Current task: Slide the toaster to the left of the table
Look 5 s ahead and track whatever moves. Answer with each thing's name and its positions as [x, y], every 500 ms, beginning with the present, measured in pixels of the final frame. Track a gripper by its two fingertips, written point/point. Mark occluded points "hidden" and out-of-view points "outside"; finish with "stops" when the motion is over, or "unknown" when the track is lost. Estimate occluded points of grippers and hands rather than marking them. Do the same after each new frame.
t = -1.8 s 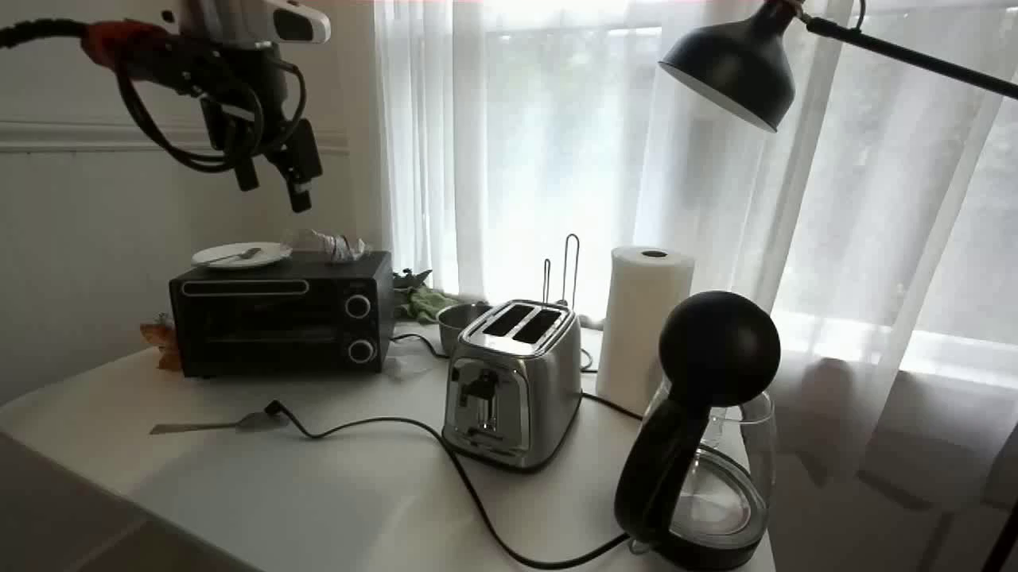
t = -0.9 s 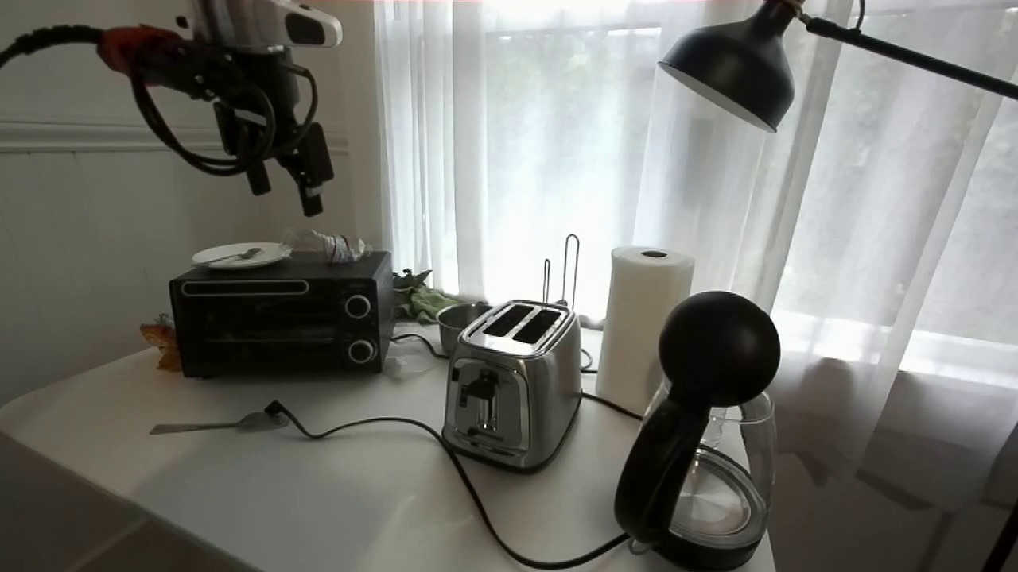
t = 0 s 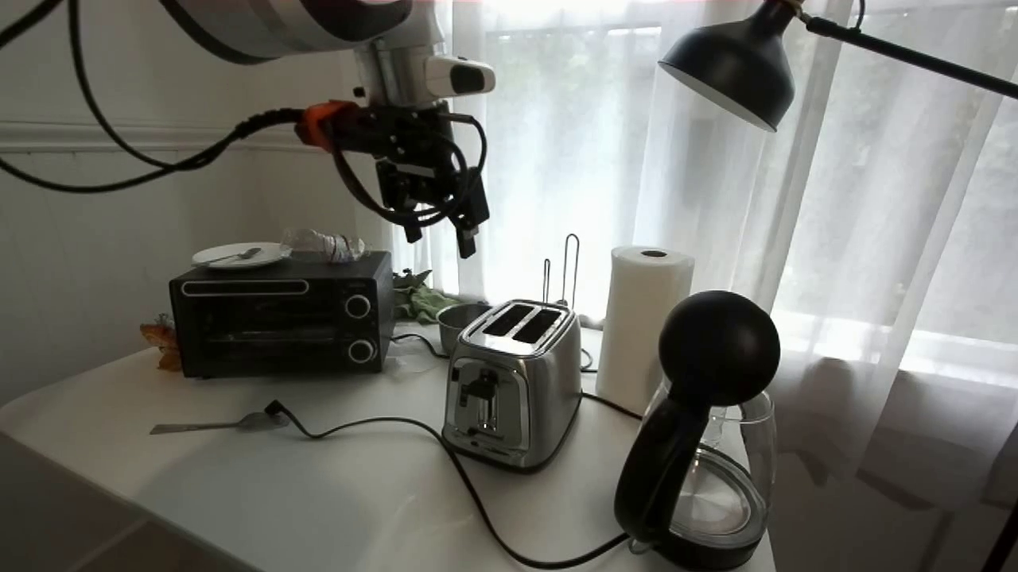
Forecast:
gripper: [469, 255]/[420, 242] [530, 271]/[477, 263] [551, 291]/[498, 283] [551, 291]/[498, 282] [555, 303]/[501, 296] [567, 315]/[512, 310] [575, 333]/[528, 327] [574, 345]/[539, 339] [570, 347]/[544, 344] stops

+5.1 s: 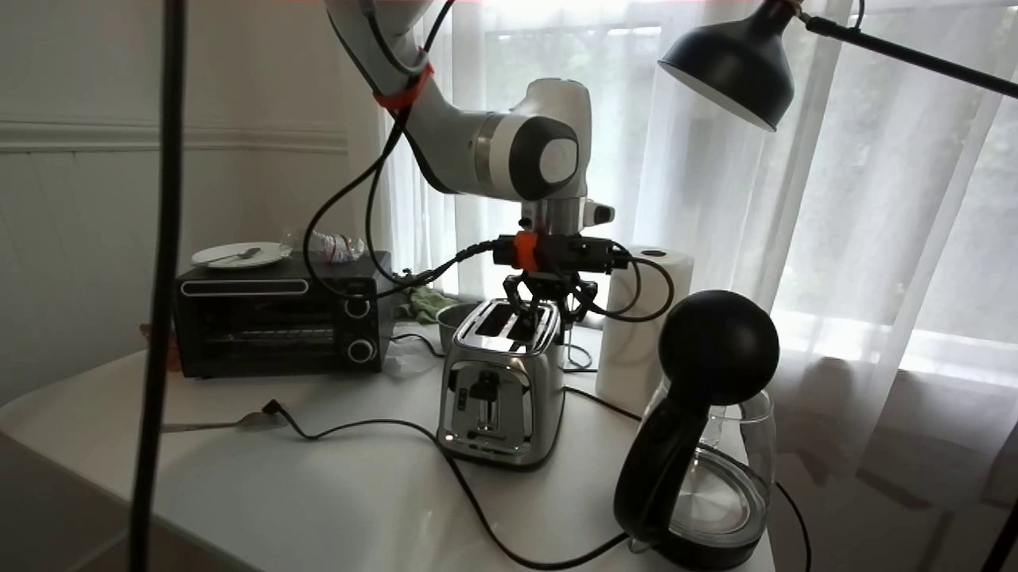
silver two-slot toaster: [501, 383] [469, 376] [441, 367] [431, 360] [434, 355] [439, 352] [445, 351] [452, 352] stops
gripper: [560, 343]/[536, 341] [524, 333]/[501, 332] [492, 325]/[469, 324] [484, 322]/[463, 320] [485, 318]/[463, 315] [486, 309]/[466, 309] [490, 305]/[469, 306] [495, 304]/[474, 306] [506, 286]/[470, 288] [508, 277]/[457, 273] [471, 273]/[417, 254]

